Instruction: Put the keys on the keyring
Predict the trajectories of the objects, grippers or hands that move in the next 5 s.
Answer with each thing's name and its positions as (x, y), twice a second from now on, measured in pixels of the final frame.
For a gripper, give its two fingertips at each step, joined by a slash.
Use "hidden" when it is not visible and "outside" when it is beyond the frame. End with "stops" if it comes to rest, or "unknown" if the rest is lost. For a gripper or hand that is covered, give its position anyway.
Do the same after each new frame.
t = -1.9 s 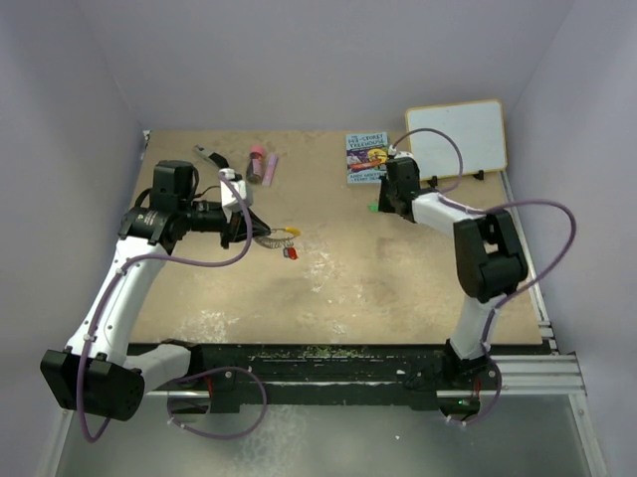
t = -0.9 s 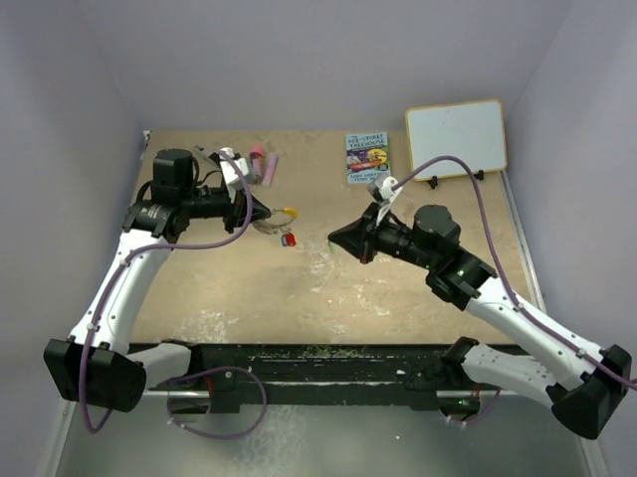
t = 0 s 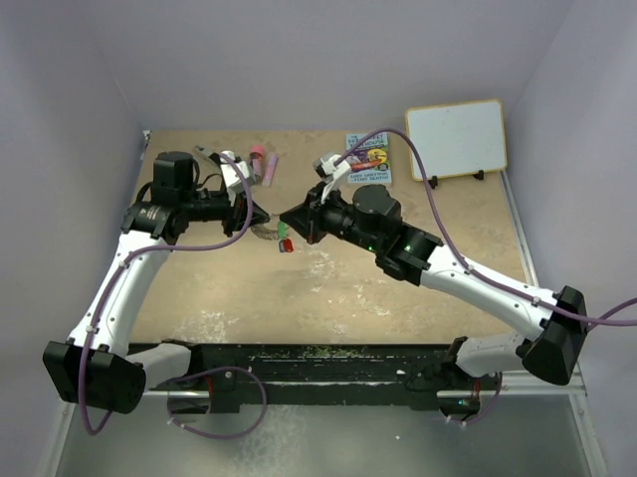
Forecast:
large keyring with yellow grip: (273, 227) (272, 226) (272, 225) (272, 225) (272, 225) (272, 225) (272, 226) (275, 229) (279, 233) (285, 235) (288, 236)
robot's right gripper: (282, 215)/(282, 215) (272, 215)/(272, 215) (270, 212)/(270, 212) (272, 212)/(272, 212) (273, 212)/(273, 212) (276, 214)/(276, 214) (278, 218)/(278, 218) (280, 220)/(280, 220) (287, 223)/(293, 220) (288, 215)/(294, 210) (280, 213)/(284, 209)

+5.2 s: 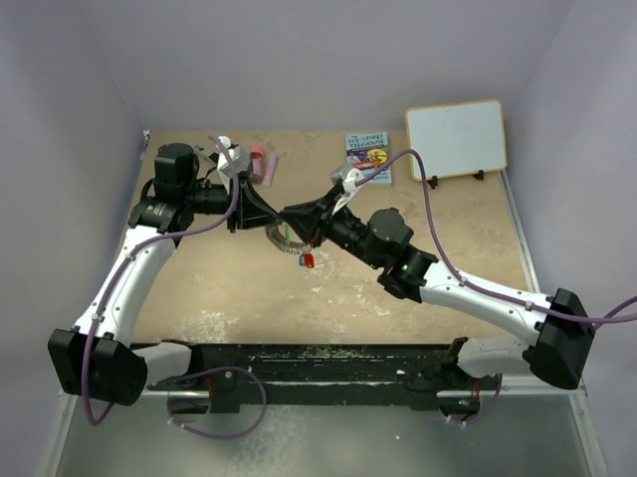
large keyring with yellow grip: (289, 236) (289, 237) (287, 235) (286, 236) (291, 244) (302, 244) (309, 236) (294, 210) (326, 206) (321, 200) (317, 201)
key with green tag: (287, 234) (287, 232) (286, 229) (289, 229) (297, 233) (299, 237) (303, 223) (294, 193) (316, 185) (313, 187) (309, 186)
robot's left gripper: (282, 218)/(282, 218) (283, 218)/(283, 218) (283, 216)/(283, 216) (282, 214)/(283, 215) (282, 218)/(282, 222) (272, 197)/(274, 204) (264, 169)/(267, 175) (271, 159)/(274, 166) (297, 176)/(299, 185) (309, 178)/(314, 195) (312, 176)/(318, 195)
robot's right gripper: (280, 211)/(283, 209) (279, 211)/(281, 209) (278, 208)/(278, 208) (280, 205)/(280, 205) (295, 214)/(295, 214) (300, 219)/(300, 219) (315, 215)/(315, 215) (308, 184)/(308, 184) (330, 175)/(330, 175) (329, 177)/(329, 177) (321, 175)/(321, 175)

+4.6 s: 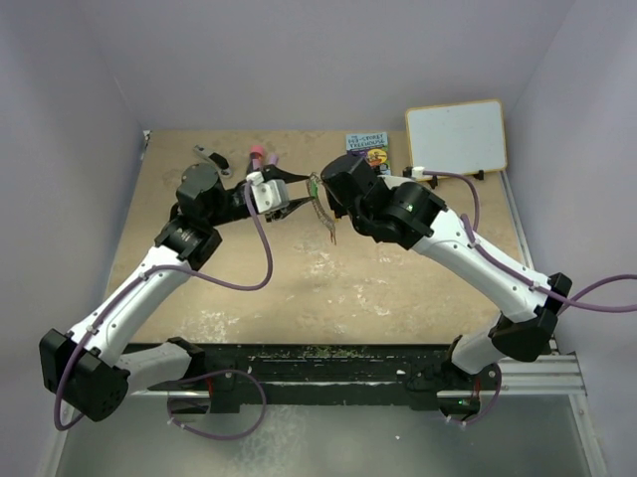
large keyring with yellow grip: (321, 202) (317, 201) (312, 201) (310, 201) stops
key with green tag: (313, 187) (308, 186) (304, 184) (303, 183) (303, 181) stops
robot's left gripper: (309, 177)/(314, 194) (312, 176)/(318, 195) (308, 172)/(314, 188) (304, 174)/(309, 185) (302, 176)/(304, 181) (301, 174)/(305, 182) (300, 166)/(305, 177) (301, 168)/(307, 179) (301, 170)/(306, 180) (297, 172)/(301, 182) (298, 179)/(299, 180)
robot's right gripper: (328, 177)/(328, 177) (320, 175)/(320, 175) (318, 177)/(318, 177) (317, 175)/(317, 175) (318, 171)/(318, 171) (317, 170)/(317, 170) (316, 168)/(316, 168) (309, 173)/(309, 173) (310, 175)/(310, 175) (312, 176)/(312, 176) (317, 175)/(317, 175)

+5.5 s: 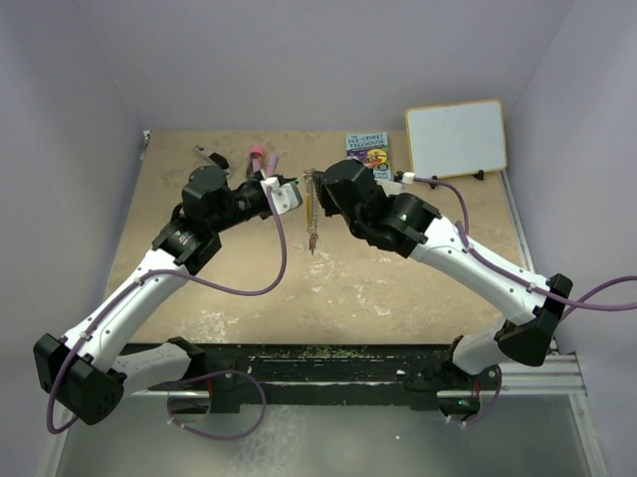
key with green tag: (298, 179) (298, 178) (297, 179) (296, 178) (295, 178) (294, 181) (297, 188) (303, 193) stops
robot's left gripper: (296, 178)/(297, 179) (294, 177)/(294, 177) (292, 179)/(292, 179) (292, 179)/(292, 179) (293, 177)/(293, 177) (291, 179)/(292, 183) (284, 183)/(287, 193) (297, 185)/(300, 195) (302, 185)/(304, 196) (305, 183)/(307, 194) (307, 182)/(309, 193)
robot's right gripper: (317, 174)/(317, 174) (316, 177)/(316, 177) (318, 177)/(318, 177) (314, 176)/(314, 176) (313, 175)/(313, 175) (310, 176)/(310, 176) (310, 179)/(310, 179) (316, 187)/(316, 187) stops

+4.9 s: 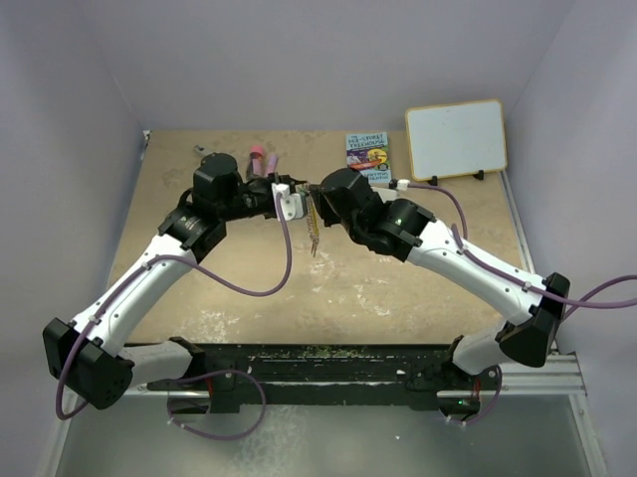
large keyring with yellow grip: (312, 214) (312, 209) (312, 208) (315, 209) (317, 212) (318, 221) (311, 246) (305, 272) (306, 284) (307, 299) (304, 291)
key with green tag: (303, 190) (303, 187) (303, 183) (305, 187) (308, 194) (309, 206) (304, 231) (299, 256) (301, 270) (303, 279) (302, 278)
robot's left gripper: (307, 182)/(309, 193) (308, 184)/(309, 189) (307, 185)/(307, 186) (306, 185)/(306, 186) (311, 184)/(311, 184) (317, 192)/(317, 192) (308, 208)/(308, 208) (305, 240)/(305, 240) (305, 261)/(305, 261) (310, 271)/(310, 271) (309, 272)/(309, 272)
robot's right gripper: (314, 187)/(314, 187) (312, 185)/(312, 185) (311, 184)/(311, 184) (310, 167)/(311, 184) (350, 184)/(352, 203) (366, 202)/(378, 200) (345, 221)/(350, 213) (315, 265)/(318, 259) (318, 271)/(320, 264) (308, 273)/(309, 269) (307, 271)/(307, 271)

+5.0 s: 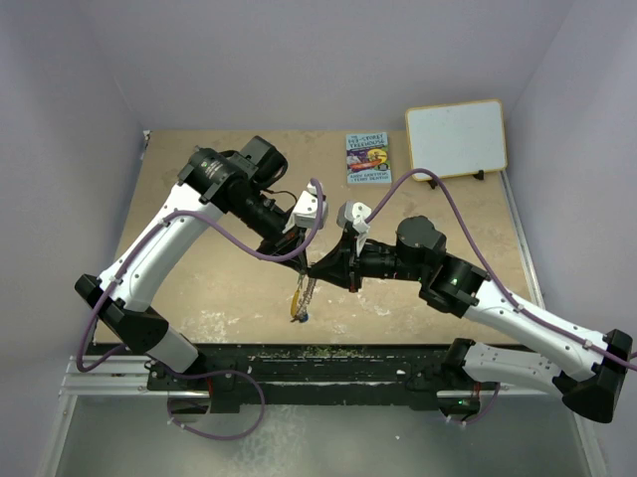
large keyring with yellow grip: (304, 291) (318, 287) (319, 279) (320, 275) (326, 271) (320, 269) (323, 272) (324, 270) (324, 264) (325, 261) (325, 255)
key with green tag: (302, 278) (312, 275) (320, 263) (321, 256) (321, 254) (320, 253) (319, 251) (320, 248) (322, 242) (324, 238) (323, 234)
robot's left gripper: (309, 272)/(309, 272) (313, 265)/(311, 270) (316, 243)/(315, 251) (323, 238)/(322, 246) (323, 246)/(320, 255) (325, 243)/(322, 252) (323, 238)/(321, 247) (327, 242)/(325, 250) (327, 243)/(327, 243) (330, 239)/(330, 239) (331, 237)/(331, 238)
robot's right gripper: (307, 271)/(307, 271) (318, 271)/(318, 271) (327, 257)/(327, 257) (328, 250)/(328, 250) (328, 248)/(328, 248) (327, 249)/(327, 249) (327, 249)/(327, 249) (326, 248)/(326, 248) (330, 244)/(330, 244) (333, 237)/(333, 237) (334, 231)/(334, 231)

